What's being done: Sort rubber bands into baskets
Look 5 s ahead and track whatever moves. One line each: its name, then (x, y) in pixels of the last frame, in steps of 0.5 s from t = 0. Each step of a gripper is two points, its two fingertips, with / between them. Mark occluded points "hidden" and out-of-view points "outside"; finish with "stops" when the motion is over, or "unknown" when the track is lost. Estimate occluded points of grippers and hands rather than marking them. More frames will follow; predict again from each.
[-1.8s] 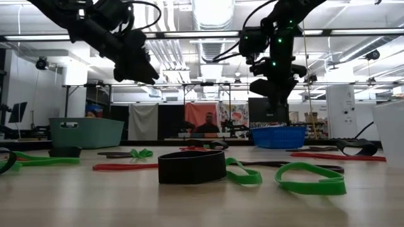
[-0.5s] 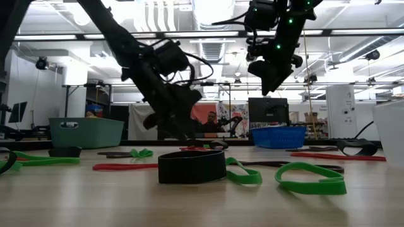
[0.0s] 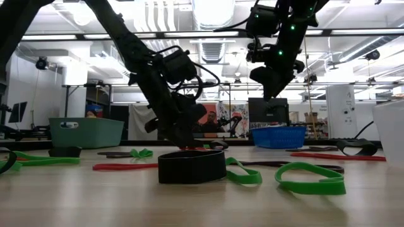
thin red rubber band: (194, 149) (194, 149) (188, 110) (170, 52) (157, 60) (133, 48) (106, 30) hidden hidden hidden hidden
thin red rubber band: (197, 148) (197, 148) (192, 141) (172, 119) (164, 129) (175, 148) stops
robot's left gripper: (185, 152)/(192, 151) (188, 150)/(188, 150) (188, 83)/(188, 83) (164, 4)/(164, 4) (166, 24)/(166, 24) (158, 29)/(158, 29) outside outside outside outside outside
robot's right gripper: (267, 99)/(273, 95) (267, 99)/(273, 95) (265, 99)/(271, 95) (257, 99)/(262, 97) (256, 99)/(261, 96) (255, 102)/(260, 100) (258, 112)/(263, 110) (255, 110)/(261, 108) stops

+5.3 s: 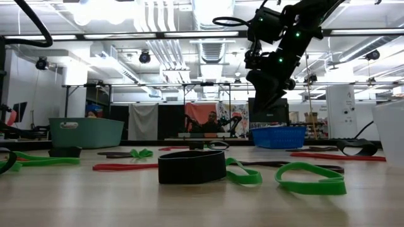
green rubber band: (141, 153) (141, 153) (141, 153) (141, 153) (141, 153) (141, 153) (141, 154) (140, 152) (218, 108) (316, 55) (375, 23)
robot's left gripper: outside outside (100, 59)/(89, 55) (137, 63)/(130, 62) (135, 60)/(133, 60) (135, 54)/(135, 54) (136, 60)/(136, 60) (138, 64)/(138, 64) (139, 63)/(139, 63) (142, 63)/(142, 63) (144, 73)/(144, 74)
robot's right gripper: (255, 110)/(260, 109) (249, 107)/(254, 106) (219, 82)/(223, 85) (214, 79)/(215, 83) (168, 100)/(173, 102) (144, 135)/(150, 132) (141, 154)/(146, 150) (144, 148)/(144, 148) (170, 115)/(170, 115) (284, 40)/(284, 40) outside

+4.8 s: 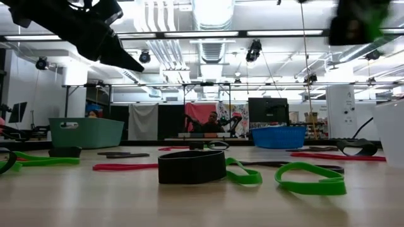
thin black rubber band: (123, 154) (123, 154) (123, 154) (123, 154) (123, 154) (123, 154) (123, 154) (127, 146) (155, 85) (171, 57) (183, 48)
robot's left gripper: (143, 70)/(143, 70) (147, 71)/(147, 72) (147, 71)/(148, 71) (147, 72)/(146, 69) (130, 79)/(127, 73) (122, 124)/(118, 119) (117, 155)/(113, 156) (119, 158)/(119, 158) (167, 72)/(167, 72) (177, 37)/(177, 37) (183, 17)/(183, 17)
robot's right gripper: (382, 18)/(382, 18) outside outside (323, 64)/(320, 70) (259, 34)/(258, 37) (232, 19)/(231, 24) (231, 19)/(231, 25) (234, 26)/(233, 32) (232, 29)/(233, 37) (221, 31)/(223, 40) (183, 39)/(189, 50)

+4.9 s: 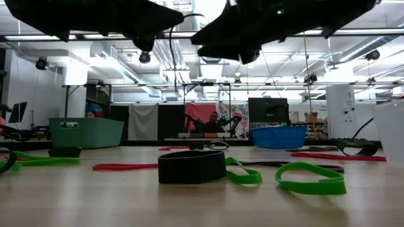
thin black rubber band: (182, 49) (183, 47) (184, 52) (213, 73) (243, 94) (273, 115) hidden hidden hidden hidden hidden
robot's left gripper: (182, 18)/(182, 18) (186, 16)/(186, 16) (187, 18)/(187, 18) (187, 32)/(186, 22) (180, 25)/(178, 11) (181, 28)/(179, 14) (180, 37)/(178, 23) (178, 43)/(177, 29) (157, 102)/(163, 96) (151, 110)/(158, 105) (156, 123)/(163, 124)
robot's right gripper: (192, 42)/(198, 52) (162, 44)/(170, 52) (166, 46)/(166, 46) (180, 53)/(180, 53) (241, 63)/(241, 63) (265, 101)/(265, 101) (265, 111)/(267, 110) (257, 107)/(263, 105) (252, 79)/(257, 79) (261, 65)/(265, 67) (257, 70)/(262, 73)

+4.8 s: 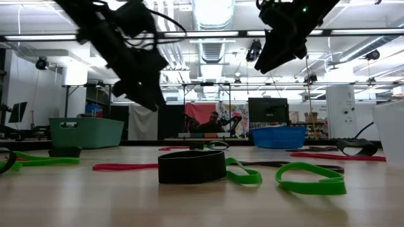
thin red rubber band: (175, 148) (175, 148) (175, 148) (175, 148) (170, 145) (157, 117) hidden hidden hidden hidden hidden
robot's left gripper: (157, 111)/(164, 109) (156, 139)/(165, 140) (162, 143)/(171, 144) (164, 151)/(171, 153) (167, 149)/(167, 149) (160, 111)/(160, 111) (117, 40)/(117, 39) outside outside outside outside
robot's right gripper: (257, 68)/(261, 71) (258, 70)/(263, 72) (258, 70)/(263, 73) (258, 70)/(263, 73) (260, 71)/(264, 74) (261, 71)/(265, 74) (265, 82)/(268, 83) (260, 78)/(263, 80) stops

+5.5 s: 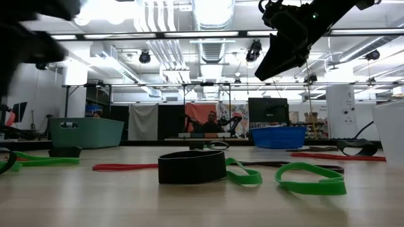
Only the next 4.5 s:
wide black rubber band: (65, 152) (65, 152) (65, 152) (64, 152) (73, 146) (100, 124) (109, 116) hidden hidden hidden
robot's left gripper: (1, 95)/outside (83, 119)/(74, 120) (88, 136)/(73, 140) (80, 151)/(70, 153) (78, 156)/(77, 157) (106, 119)/(106, 119) (106, 109)/(106, 109) (94, 114)/(94, 115) (92, 112)/(96, 116) (116, 101)/(120, 103)

